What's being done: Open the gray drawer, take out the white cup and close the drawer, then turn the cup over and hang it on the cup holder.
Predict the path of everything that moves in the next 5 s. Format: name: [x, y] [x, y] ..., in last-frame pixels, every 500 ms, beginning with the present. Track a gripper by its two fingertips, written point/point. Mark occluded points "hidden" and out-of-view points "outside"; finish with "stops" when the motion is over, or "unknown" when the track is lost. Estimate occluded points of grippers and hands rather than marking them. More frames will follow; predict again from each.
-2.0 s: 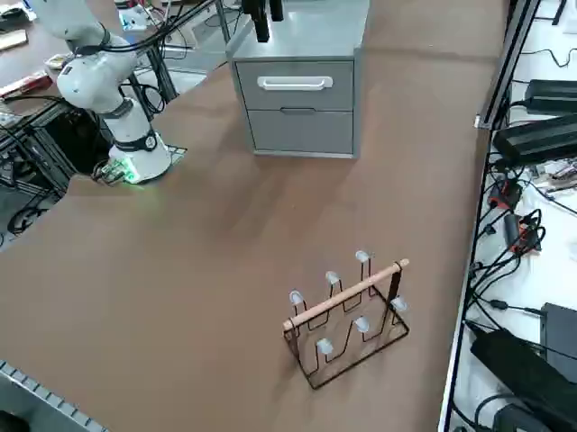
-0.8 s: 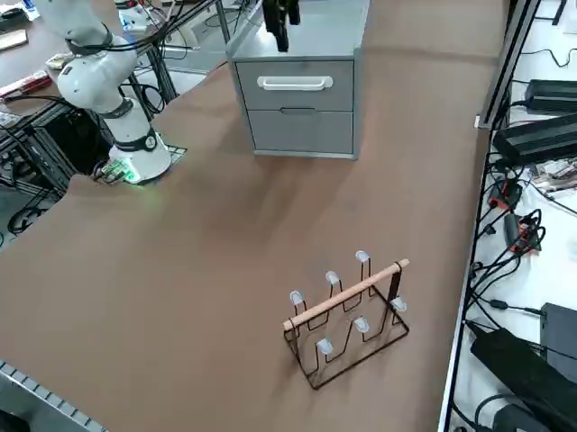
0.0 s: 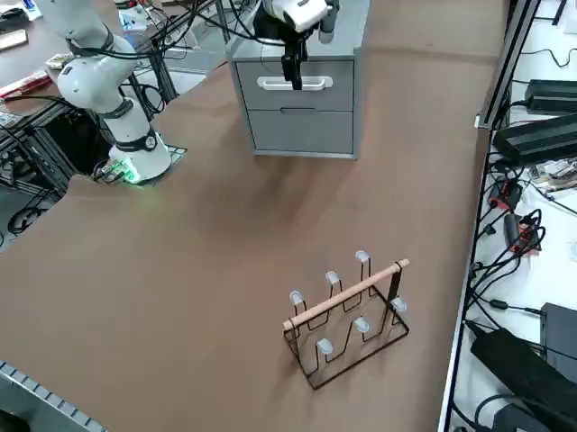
gray drawer with white handle: [295, 85] [295, 85] [295, 85] [295, 85] [295, 85] [294, 87] [290, 95] [286, 102] [283, 109] [281, 111] [280, 114]
gripper: [298, 88]/[304, 58] [295, 99]/[301, 70] [298, 106]/[304, 77] [301, 108]/[306, 79] [300, 112]/[305, 83] [298, 116]/[304, 87] [281, 136]/[288, 104] [266, 151]/[274, 119] [258, 163]/[265, 130] [250, 172]/[257, 138] [248, 168]/[256, 133]

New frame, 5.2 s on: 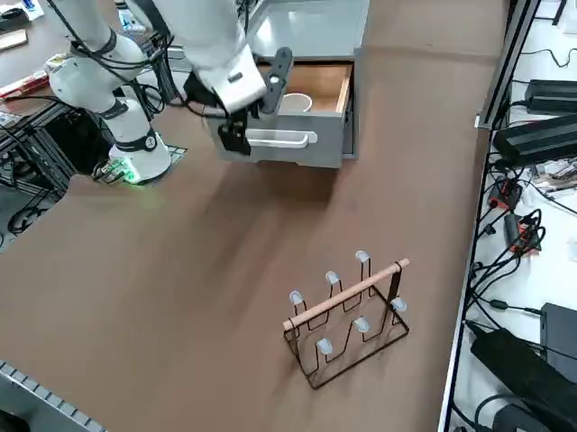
gripper: [246, 153]/[259, 116] [261, 109]/[285, 79] [280, 82]/[311, 64] [279, 94]/[311, 84] [275, 106]/[307, 98] [269, 111]/[300, 102] [269, 114]/[297, 104] [268, 118]/[294, 109] [273, 120]/[291, 113] [280, 119]/[285, 117] [284, 111]/[286, 110]

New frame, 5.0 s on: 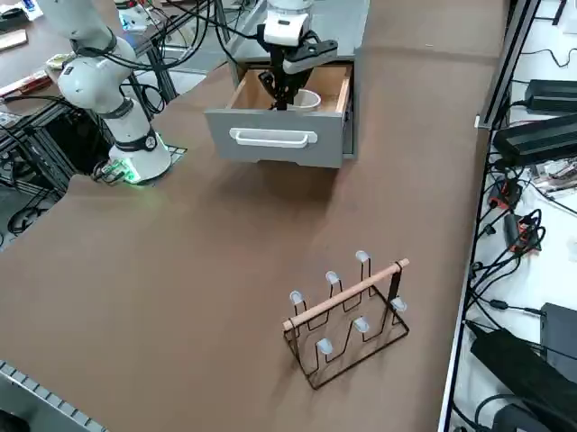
white cup with black handle: [298, 106] [275, 100] [252, 95] [229, 89] [232, 125] [235, 161] [241, 187] [250, 204] [259, 220] [264, 230] [265, 232]
gripper: [284, 111]/[286, 110] [287, 88]/[289, 87] [268, 61]/[269, 60] [214, 95]/[215, 94] [206, 144]/[208, 142] [219, 173]/[220, 172] [231, 206]/[232, 205] [247, 223]/[248, 222] [251, 240]/[251, 238] [255, 243]/[260, 235] [257, 244]/[271, 215]

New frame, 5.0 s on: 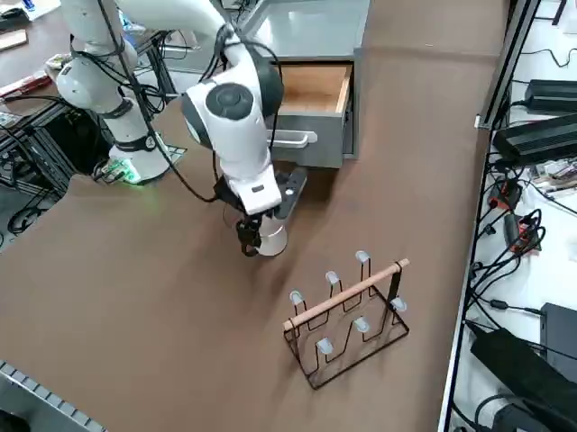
gray drawer with white handle: [279, 115] [279, 115] [280, 114] [281, 113] [285, 105] [289, 96] [292, 90] [295, 85] stops
gripper: [257, 244]/[271, 215] [263, 197]/[273, 176] [282, 161]/[289, 149] [284, 155]/[288, 148] [295, 136]/[298, 133] [305, 117]/[306, 115] [309, 106]/[310, 104] [311, 99]/[312, 97] [313, 97]/[315, 95] [314, 89]/[316, 85] [282, 115]/[286, 107]

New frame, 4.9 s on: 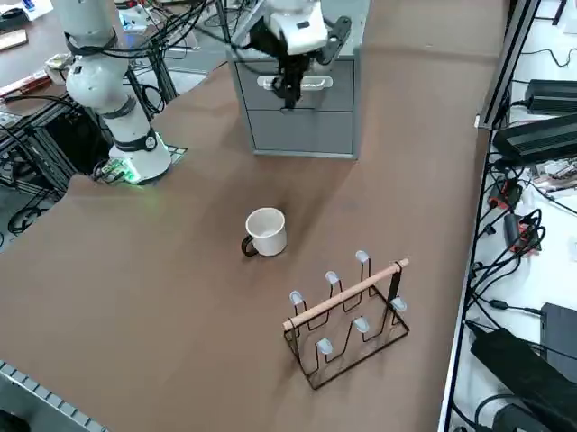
gripper: [292, 105]/[296, 99] [253, 146]/[257, 131] [229, 180]/[229, 162] [222, 212]/[218, 193] [223, 234]/[214, 212] [232, 254]/[219, 232] [237, 259]/[224, 237] [245, 260]/[228, 236] [250, 256]/[231, 232] [256, 257]/[238, 236] [258, 256]/[240, 236]

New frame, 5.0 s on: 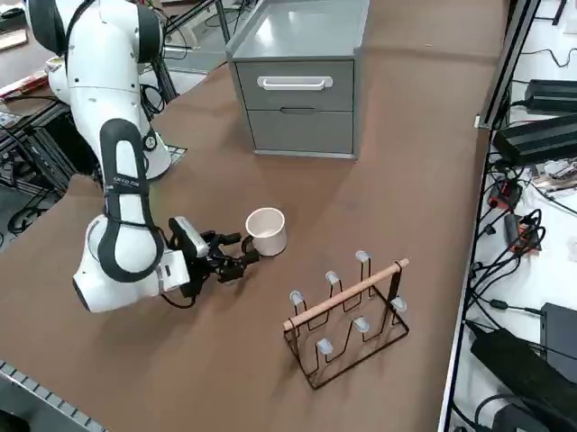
white cup with black handle: [265, 232] [266, 232] [267, 232] [268, 233] [271, 234] [261, 239] [261, 245] [268, 245] [279, 229] [290, 220] [296, 216]
gripper: [258, 256]/[240, 236] [261, 254]/[246, 237] [259, 250]/[250, 240] [260, 248]/[256, 244] [262, 248]/[257, 244] [247, 251]/[241, 246] [256, 245]/[249, 241] [264, 241]/[256, 237] [285, 206]/[275, 203] [305, 190]/[296, 187] [313, 196]/[303, 193]

